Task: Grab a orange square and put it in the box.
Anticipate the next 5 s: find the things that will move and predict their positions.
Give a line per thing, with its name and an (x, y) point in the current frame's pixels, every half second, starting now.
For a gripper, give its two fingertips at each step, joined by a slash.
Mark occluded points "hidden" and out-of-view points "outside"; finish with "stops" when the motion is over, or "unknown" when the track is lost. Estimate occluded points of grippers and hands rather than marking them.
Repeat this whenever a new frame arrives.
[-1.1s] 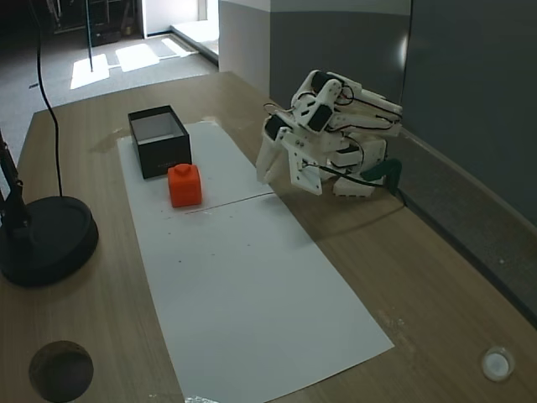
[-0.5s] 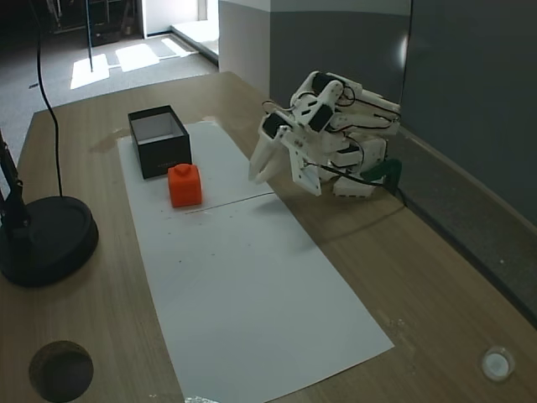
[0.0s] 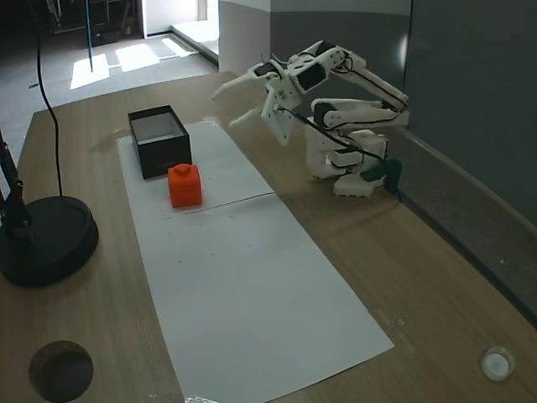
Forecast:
orange block: (185, 186) (185, 186) (185, 186) (186, 186) (180, 154) (169, 100) (165, 95) (165, 107) (162, 115) (155, 140) (155, 140)
white robot gripper: (212, 99)/(230, 125) (181, 140)/(216, 149) (166, 166)/(202, 167) (167, 182)/(198, 181) (163, 154)/(190, 155) (155, 99)/(179, 105) (152, 94)/(176, 100) (151, 106)/(176, 112) (149, 107)/(175, 114) (149, 106)/(175, 113) (170, 107)/(183, 110)

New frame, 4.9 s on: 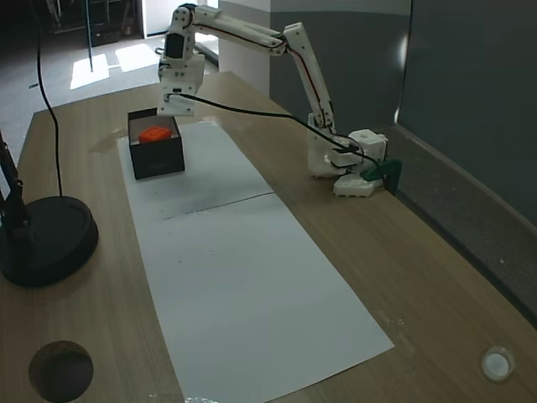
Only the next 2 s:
white robot gripper: (160, 109)/(176, 113) (212, 100)/(217, 102) (249, 98)/(252, 103) (255, 120)/(258, 124) (253, 145)/(257, 149)

